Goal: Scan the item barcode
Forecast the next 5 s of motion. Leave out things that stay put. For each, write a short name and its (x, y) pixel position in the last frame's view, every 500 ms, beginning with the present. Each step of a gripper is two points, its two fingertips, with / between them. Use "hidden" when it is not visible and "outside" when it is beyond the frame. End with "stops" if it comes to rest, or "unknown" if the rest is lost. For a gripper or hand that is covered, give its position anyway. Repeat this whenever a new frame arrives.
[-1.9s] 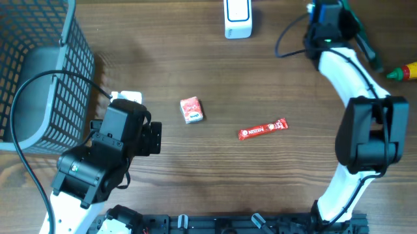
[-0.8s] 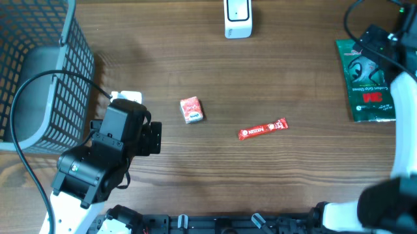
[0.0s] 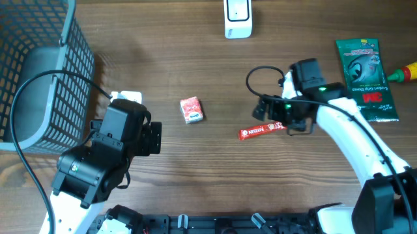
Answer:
red Nescafe sachet: (263, 129) (263, 129) (263, 130) (263, 132) (253, 125) (229, 106) (205, 86) (200, 79) (209, 75) (221, 70) (231, 55)
robot's right gripper: (253, 113)/(281, 123) (245, 118)/(253, 136) (250, 118)/(255, 130) (252, 129)/(253, 131) (250, 117)/(250, 118) (227, 90)/(227, 90) (207, 95)/(207, 95) (208, 96)/(208, 96) (208, 96)/(208, 96) (211, 83)/(211, 83) (236, 73)/(236, 73)

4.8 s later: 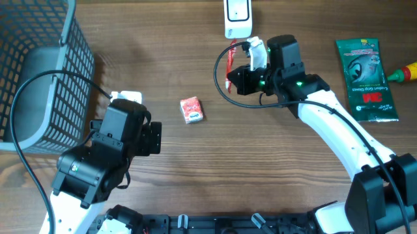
red Nescafe sachet: (230, 65) (232, 41) (233, 22) (235, 24) (276, 36) (354, 66) (394, 103) stops
robot's right gripper: (229, 76)/(229, 76) (233, 55)/(233, 55) (228, 26)/(229, 26) (230, 25)/(230, 25) (267, 25)/(268, 25) (385, 70)/(385, 70) (398, 91)/(411, 112) (314, 67)/(328, 93) (199, 88)/(221, 109) (187, 103)/(200, 120) (193, 116)/(194, 117)

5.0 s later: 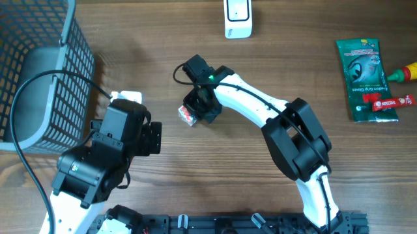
small red and white tissue pack: (190, 113) (210, 107) (214, 105) (215, 107) (221, 107) (223, 106) (226, 106) (228, 106) (228, 105) (228, 104) (223, 101)
robot's right gripper: (193, 116)/(194, 117) (216, 95)/(245, 89) (211, 84)/(211, 84) (206, 95)/(206, 95) (213, 122)/(213, 122) (227, 89)/(227, 89) (213, 98)/(230, 98) (219, 91)/(242, 93) (227, 100)/(237, 108) (233, 106)/(237, 108) (233, 106)/(234, 106)

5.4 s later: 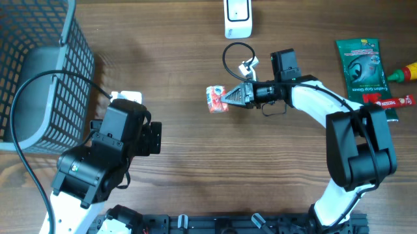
small red and white tissue pack: (217, 99) (216, 104) (215, 101) (242, 83) hidden hidden hidden hidden hidden (411, 110) (411, 110)
robot's right gripper: (222, 100)/(222, 101) (220, 104)/(220, 104) (219, 100)/(219, 100) (250, 82)/(250, 82) (267, 23)/(267, 23) outside (248, 0)/outside (356, 27)/(357, 27) outside (403, 42)/outside (376, 38)/(387, 66)

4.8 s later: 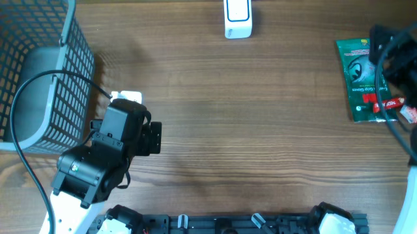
robot's left gripper: (113, 125)/(153, 128) (113, 125)/(153, 128) (113, 125)/(153, 128) (113, 125)/(153, 128) (113, 125)/(153, 128) (113, 125)/(153, 128) (114, 124)/(154, 127) (104, 101)/(143, 99) (106, 115)/(144, 118) (113, 123)/(148, 124) (114, 124)/(148, 124)
robot's right gripper: (374, 28)/(396, 49) (358, 54)/(379, 74) (311, 107)/(355, 86) (298, 123)/(337, 109) (295, 121)/(330, 115) stops

